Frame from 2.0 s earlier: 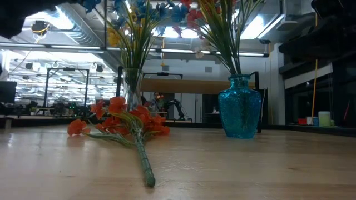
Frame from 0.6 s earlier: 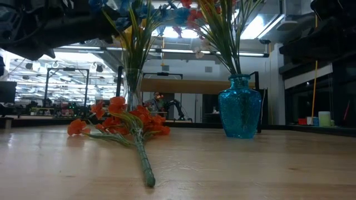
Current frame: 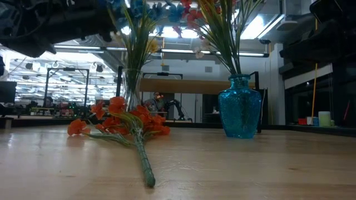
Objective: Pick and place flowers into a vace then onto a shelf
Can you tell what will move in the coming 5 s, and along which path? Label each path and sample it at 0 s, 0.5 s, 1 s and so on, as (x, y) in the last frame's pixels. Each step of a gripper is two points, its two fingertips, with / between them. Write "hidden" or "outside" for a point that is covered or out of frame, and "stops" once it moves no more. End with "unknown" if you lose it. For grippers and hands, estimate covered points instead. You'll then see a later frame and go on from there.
clear glass vase: (132, 99) (132, 99) (129, 100) (124, 100) (119, 100) (120, 100) stops
blue and yellow artificial flowers: (137, 43) (136, 43) (130, 44) (124, 45) (120, 45) (122, 46) (124, 47) (124, 47) (122, 47) stops
robot's left gripper: (137, 10)/(137, 10) (137, 12)/(137, 12) (139, 24)/(139, 24) (142, 34)/(142, 34) (132, 44)/(132, 44) (131, 50)/(131, 50) (131, 58)/(131, 58) (130, 57)/(131, 56) (125, 40)/(127, 37) (127, 57)/(127, 57) (124, 44)/(125, 44)
robot's right gripper: (282, 52)/(281, 52) (281, 52)/(280, 52) (281, 52)/(280, 52) (281, 52)/(280, 52) (282, 57)/(281, 57) stops

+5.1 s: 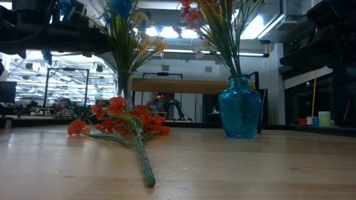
robot's left gripper: (123, 44)/(124, 43) (118, 52)/(119, 51) (108, 51)/(109, 50) (97, 37)/(97, 34) (86, 19)/(86, 19) outside (33, 11)/(33, 11) (62, 39)/(62, 39) (119, 40)/(114, 41) (126, 67)/(112, 75) (137, 97)/(123, 106)

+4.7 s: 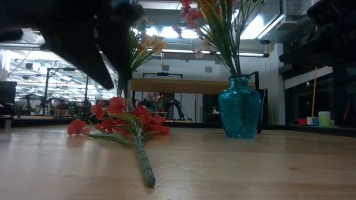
orange artificial flower bunch: (127, 129) (127, 129) (133, 131) (137, 133) (151, 108) (174, 64) (184, 51) (188, 44) (192, 44) (196, 45) (201, 45)
robot's left gripper: (129, 79)/(114, 88) (136, 104)/(122, 114) (140, 122)/(124, 133) (144, 130)/(134, 138) (146, 120)/(145, 121) (173, 53)/(173, 53) (179, 42)/(179, 42) (187, 29)/(187, 29) (191, 37)/(191, 37) (192, 39)/(191, 39) (195, 38)/(195, 38)
robot's right gripper: (281, 57)/(280, 57) (281, 57)/(280, 57) (281, 58)/(280, 58) (282, 59)/(281, 60) (282, 60)/(281, 60) (281, 43)/(281, 44) (273, 13)/(272, 14) (256, 18)/(248, 32) (216, 34)/(213, 59) (198, 45)/(198, 65) (196, 51)/(197, 70)

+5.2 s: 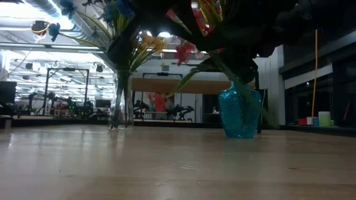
orange artificial flower bunch: (202, 46) (202, 49) (203, 53) (209, 58) (234, 47) (250, 15) (264, 2) (266, 0) (256, 0) (249, 9) (243, 19)
robot's left gripper: (200, 39)/(200, 40) (200, 35)/(199, 37) (197, 12)/(189, 26) outside/(165, 3) (113, 22)/(113, 22) (82, 82)/(82, 82) (113, 120)/(112, 120) (110, 119)/(109, 119) (124, 44)/(124, 44) (127, 44)/(127, 44) (130, 46)/(129, 45)
robot's right gripper: (196, 52)/(198, 70) (196, 59)/(196, 64) (196, 64)/(196, 64) (204, 75)/(204, 75) (236, 61)/(236, 61) (253, 17)/(253, 17) outside outside outside (240, 3)/(240, 3) (234, 21)/(234, 21)

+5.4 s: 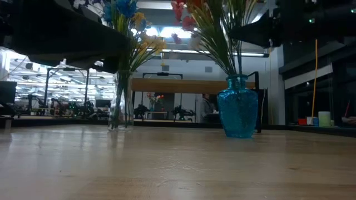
orange artificial flower bunch: (239, 28) (247, 38) (248, 46) (249, 50) stops
blue textured glass vase: (238, 107) (246, 107) (248, 107) stops
red and pink artificial flowers: (218, 46) (226, 44) (228, 44) (229, 45) (230, 45) stops
robot's left gripper: (124, 43)/(124, 43) (132, 48)/(132, 48) (132, 49)/(131, 49) (131, 49)/(131, 49) (131, 49)/(130, 49) (131, 49)/(130, 49) (131, 35)/(131, 35) (114, 13)/(114, 13) (113, 18)/(113, 18) (103, 45)/(103, 45) (101, 39)/(101, 39)
robot's right gripper: (229, 32)/(229, 32) (245, 43)/(245, 43) (242, 52)/(242, 53) (243, 58)/(242, 60) (251, 63)/(249, 64) (255, 64)/(253, 67) (260, 63)/(257, 66) (281, 61)/(272, 66) (281, 65)/(272, 68) (278, 60)/(270, 65) (267, 67)/(262, 70)

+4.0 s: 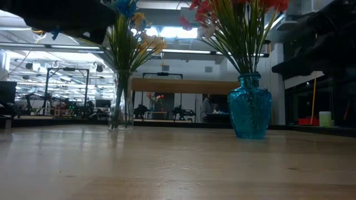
orange artificial flower bunch: (250, 52) (250, 52) (250, 52) (250, 52) (250, 52) (250, 52) (250, 52) (250, 52) (249, 48) (243, 37) (233, 23)
blue textured glass vase: (250, 107) (250, 107) (250, 107) (250, 107) (250, 107) (250, 107) (250, 107) (250, 107) (248, 103) (242, 88) (232, 66)
red and pink artificial flowers: (232, 45) (232, 45) (232, 45) (232, 45) (232, 45) (232, 45) (232, 45) (232, 45) (232, 41) (230, 31) (222, 18)
robot's left gripper: (113, 18)/(113, 18) (103, 45)/(103, 45) (101, 39)/(101, 39) (102, 39)/(102, 39) (105, 41)/(105, 41) (110, 43)/(110, 43) (114, 46)/(114, 46) stops
robot's right gripper: (281, 65)/(272, 68) (278, 60)/(270, 65) (267, 67)/(262, 70) (266, 68)/(263, 69) (269, 65)/(261, 71) (262, 73)/(257, 81) (249, 77)/(247, 84) (236, 84)/(236, 87) (235, 82)/(235, 85) (233, 61)/(234, 66) (228, 41)/(228, 46)

